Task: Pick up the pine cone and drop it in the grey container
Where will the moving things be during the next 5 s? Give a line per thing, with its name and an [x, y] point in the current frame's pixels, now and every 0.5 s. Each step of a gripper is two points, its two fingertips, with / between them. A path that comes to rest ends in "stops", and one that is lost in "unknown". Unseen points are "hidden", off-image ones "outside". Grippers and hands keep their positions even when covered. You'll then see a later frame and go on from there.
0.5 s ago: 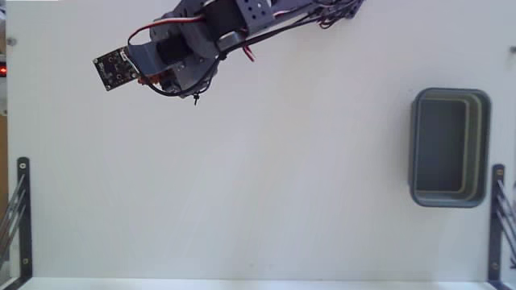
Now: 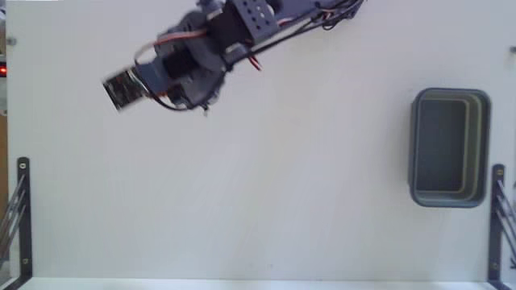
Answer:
brown pine cone: [172, 87] hidden hidden hidden hidden [460, 164] [449, 164] [439, 164] [435, 164] stops
gripper: [170, 85]/[186, 78] [206, 135]/[219, 123] [282, 183]/[288, 167] [368, 195]/[366, 177] [442, 176]/[433, 160] [474, 161]/[462, 146] [474, 161]/[454, 135] [477, 158]/[428, 98] [477, 158]/[428, 98] [473, 158]/[425, 98] [444, 159]/[405, 94]

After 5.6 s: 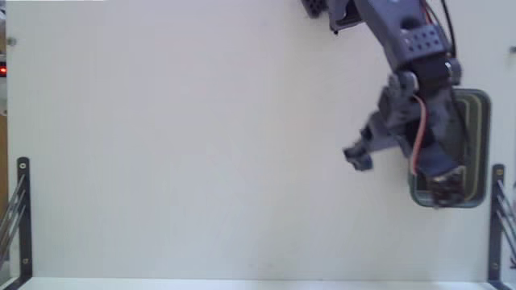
gripper: [402, 151]/[378, 82] [374, 136]/[361, 68] [353, 125]/[349, 59] [349, 121]/[347, 56] stops

